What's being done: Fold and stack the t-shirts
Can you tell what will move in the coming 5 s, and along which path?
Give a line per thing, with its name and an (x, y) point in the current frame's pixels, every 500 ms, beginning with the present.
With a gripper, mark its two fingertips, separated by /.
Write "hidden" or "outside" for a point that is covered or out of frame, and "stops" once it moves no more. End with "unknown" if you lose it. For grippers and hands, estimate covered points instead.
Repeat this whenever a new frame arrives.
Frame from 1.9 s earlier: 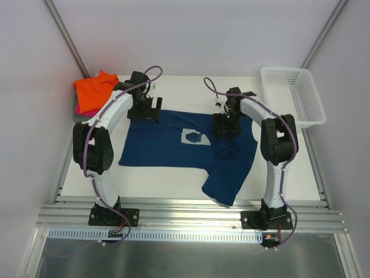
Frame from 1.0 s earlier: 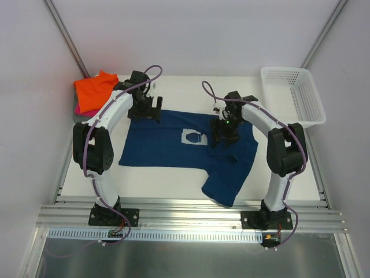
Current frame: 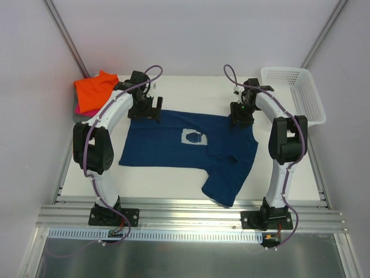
navy blue t-shirt: (196, 148) (196, 148) (196, 148) (197, 148) (198, 147) (202, 146) (207, 144) (210, 142) stops
robot's left gripper: (141, 120)/(159, 122) (140, 121)/(159, 123) (140, 121)/(159, 123) (140, 121)/(158, 123) (140, 122)/(159, 124) (140, 122)/(159, 124) (140, 122)/(159, 124) (141, 123)/(160, 125) (136, 153)/(155, 154) (132, 153)/(150, 152) (130, 150)/(148, 148)
robot's right gripper: (231, 129)/(239, 129) (239, 129)/(248, 130) (240, 129)/(249, 129) (245, 129)/(245, 129) (248, 129)/(249, 129) (252, 124)/(252, 124) (258, 119)/(258, 119) (244, 125)/(262, 122) (240, 162)/(257, 163) (237, 181)/(251, 184) (239, 184)/(255, 188)

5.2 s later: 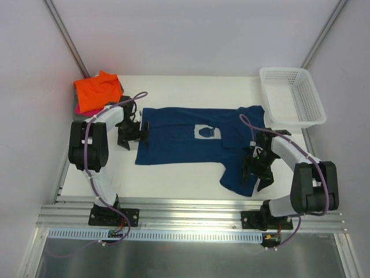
robot's left gripper: (130, 149)/(148, 147) (130, 149)/(148, 146) (132, 156)/(145, 154) (141, 157)/(142, 156) (141, 157)/(142, 157) (141, 157)/(142, 157) (141, 155)/(142, 155) (141, 143)/(141, 143) (136, 147)/(138, 147) (133, 156)/(141, 154) (137, 159)/(143, 157)
robot's right gripper: (242, 186)/(257, 190) (247, 188)/(251, 189) (248, 183)/(248, 183) (248, 182)/(248, 182) (242, 186)/(255, 189) (247, 191)/(248, 192) (247, 186)/(247, 186) (247, 164)/(247, 164) (253, 160)/(253, 160) (253, 161)/(253, 161) (255, 161)/(255, 161)

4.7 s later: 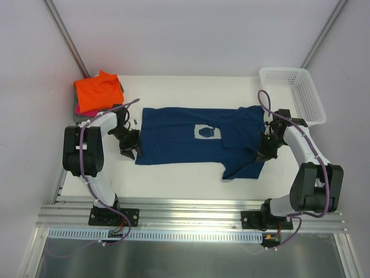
navy blue t-shirt: (206, 139) (206, 139) (206, 139) (206, 139) (206, 138) (206, 134) (206, 131) stops
robot's left gripper: (135, 158)/(142, 156) (137, 162)/(143, 160) (133, 162)/(140, 159) (137, 162)/(140, 161) (139, 157)/(139, 157) (137, 141)/(137, 141) (142, 127)/(143, 127) (146, 120)/(146, 120) (147, 117)/(147, 117) (145, 122)/(145, 122) (144, 120)/(144, 120)
robot's right gripper: (254, 162)/(254, 162) (255, 161)/(255, 161) (255, 160)/(255, 160) (256, 160)/(256, 160) (259, 157)/(259, 157) (264, 143)/(264, 143) (266, 120)/(266, 120) (261, 112)/(261, 112) (249, 128)/(254, 130) (242, 136)/(251, 140) (235, 152)/(242, 154)

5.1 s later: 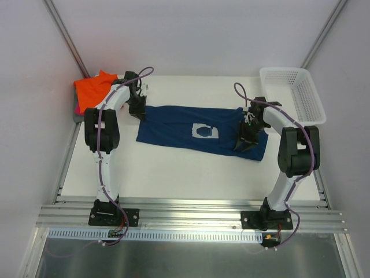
robot's left gripper: (144, 120)/(145, 120) (144, 120)/(145, 120) (144, 121)/(145, 121) (144, 121)/(145, 121) (144, 121)/(145, 121) (144, 119)/(145, 119) (136, 117)/(152, 118) (135, 136)/(150, 136) (140, 137)/(153, 136) (146, 134)/(147, 134) (141, 137)/(142, 137)
robot's right gripper: (234, 149)/(241, 151) (238, 148)/(246, 150) (243, 150)/(246, 151) (245, 144)/(245, 144) (248, 128)/(248, 128) (249, 110)/(249, 110) (242, 114)/(242, 114) (236, 118)/(236, 118) (237, 120)/(237, 120) (239, 121)/(239, 121) (243, 118)/(243, 118)

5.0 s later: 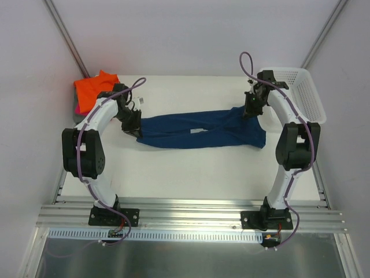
robot's left gripper: (141, 137)/(142, 137) (136, 143)/(146, 142) (137, 147)/(144, 146) (139, 138)/(145, 138) (140, 140)/(145, 140) (143, 142)/(143, 142) (135, 143)/(144, 142) (136, 143)/(144, 143) (140, 144)/(144, 143) (143, 146)/(143, 146) (138, 136)/(138, 136)
robot's right gripper: (243, 118)/(243, 118) (245, 118)/(245, 118) (247, 126)/(247, 126) (251, 129)/(251, 129) stops

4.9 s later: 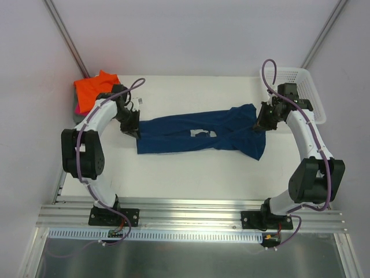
robot's left gripper: (140, 138)/(141, 138) (132, 137)/(133, 137) (128, 142)/(129, 142) (133, 119)/(133, 119) (137, 126)/(138, 126) (128, 127)/(146, 129) (144, 130)/(161, 133) (147, 133)/(163, 135) (147, 137)/(164, 140) (147, 140)/(164, 142) (148, 141)/(165, 143)
robot's right gripper: (253, 129)/(253, 129) (256, 127)/(256, 127) (257, 130)/(257, 130) (255, 112)/(255, 112) (238, 121)/(238, 121) (231, 121)/(245, 122) (232, 126)/(246, 129) (231, 124)/(244, 129) (231, 107)/(243, 112) (232, 124)/(245, 129) (235, 123)/(244, 126)

